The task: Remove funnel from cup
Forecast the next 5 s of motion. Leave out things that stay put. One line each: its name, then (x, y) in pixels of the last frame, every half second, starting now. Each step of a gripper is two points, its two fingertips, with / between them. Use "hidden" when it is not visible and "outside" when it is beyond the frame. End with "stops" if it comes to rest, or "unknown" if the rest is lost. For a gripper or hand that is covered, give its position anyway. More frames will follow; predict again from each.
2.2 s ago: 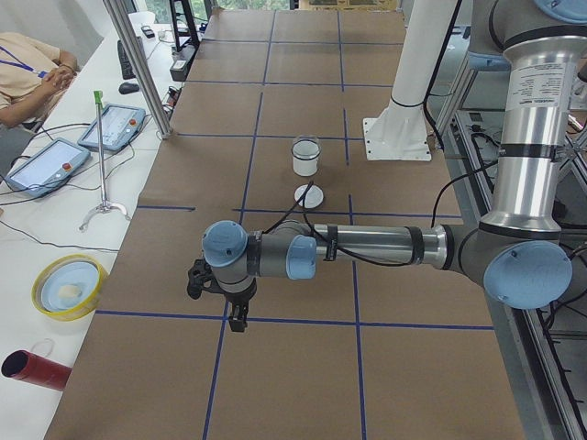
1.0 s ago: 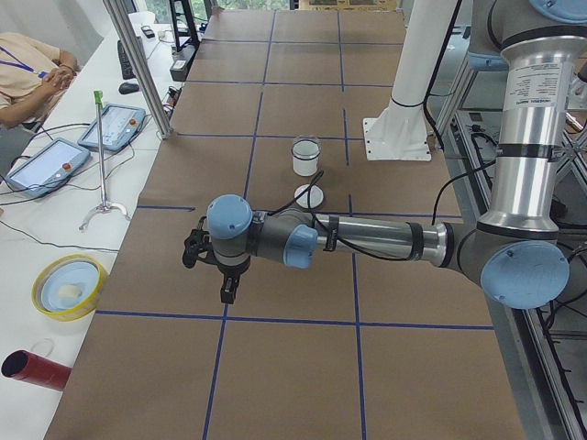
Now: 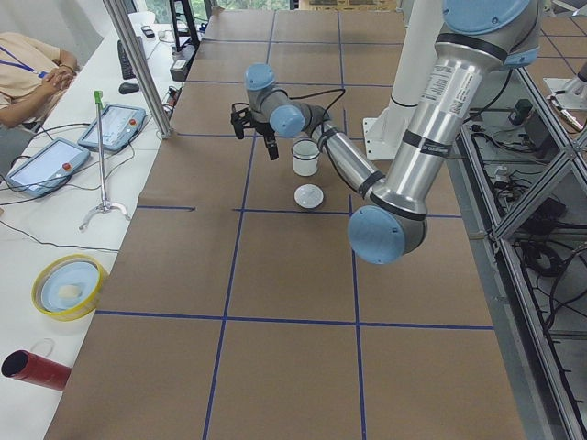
clear glass funnel: (305, 147) (305, 147) (305, 147) (305, 147) (305, 147) (305, 147) (306, 146) (308, 143) (296, 129) (278, 131) (255, 144)
black robot gripper: (272, 159)/(276, 158) (298, 138)/(302, 136) (302, 138)/(306, 135) (303, 140)/(307, 137) (303, 143)/(307, 140) (304, 142)/(306, 139) (304, 140)/(306, 138) (305, 134)/(307, 133) (291, 122)/(294, 121) (271, 123)/(274, 122) (248, 134)/(250, 133)

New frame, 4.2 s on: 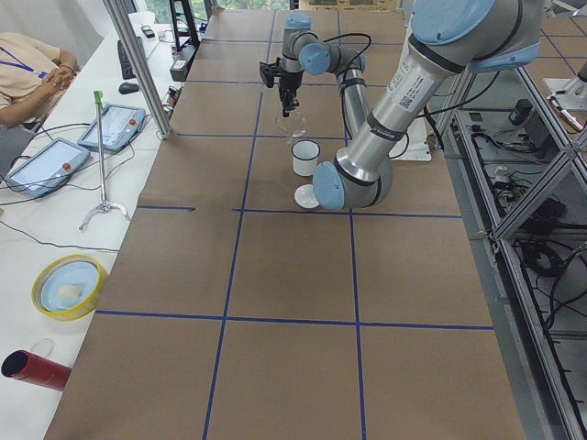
clear glass funnel: (291, 124) (268, 136) (246, 149) (223, 161) (222, 165) (223, 169) stops
black robot gripper: (285, 116)/(288, 115) (261, 127)/(264, 127) (238, 138)/(240, 138) (214, 149)/(217, 149) (213, 153)/(216, 153) (213, 156)/(218, 157) (223, 155)/(229, 155) (238, 152)/(245, 152) (255, 151)/(262, 150) (271, 157)/(278, 155) (286, 168)/(293, 165)

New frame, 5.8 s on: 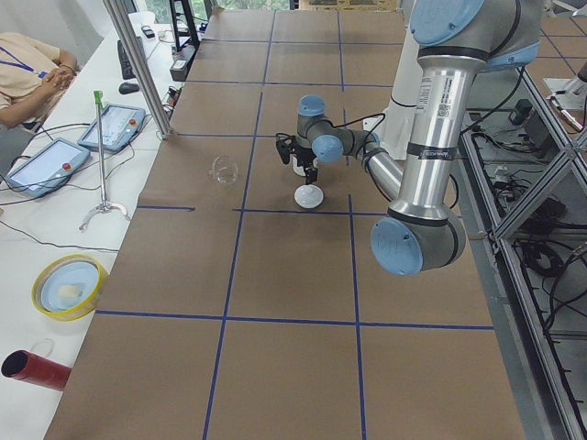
round white lid: (309, 195) (309, 195) (309, 195) (309, 195) (308, 181) (307, 165) (307, 149) stops
black robot gripper: (308, 184)/(315, 181) (311, 191)/(317, 188) (312, 195)/(318, 192) (311, 195)/(316, 192) (310, 180)/(315, 178) (310, 164)/(314, 162) (309, 148)/(313, 146) stops

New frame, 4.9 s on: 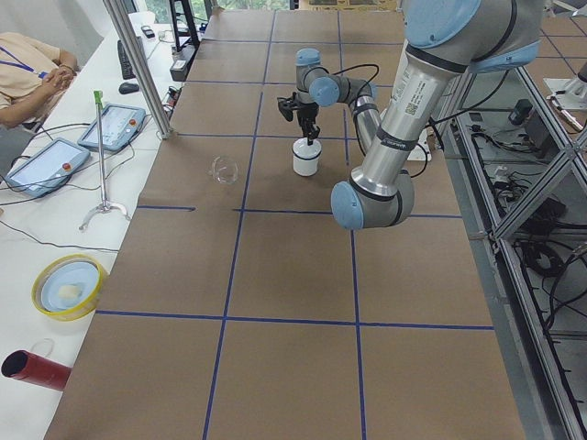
black robot gripper: (309, 145)/(313, 143) (309, 146)/(313, 144) (311, 147)/(315, 145) (299, 148)/(304, 145) (269, 160)/(274, 158) (219, 208)/(224, 206) (178, 297)/(187, 295) (184, 317)/(193, 315) (200, 323)/(207, 320) (215, 328)/(222, 326) (223, 334)/(230, 331)

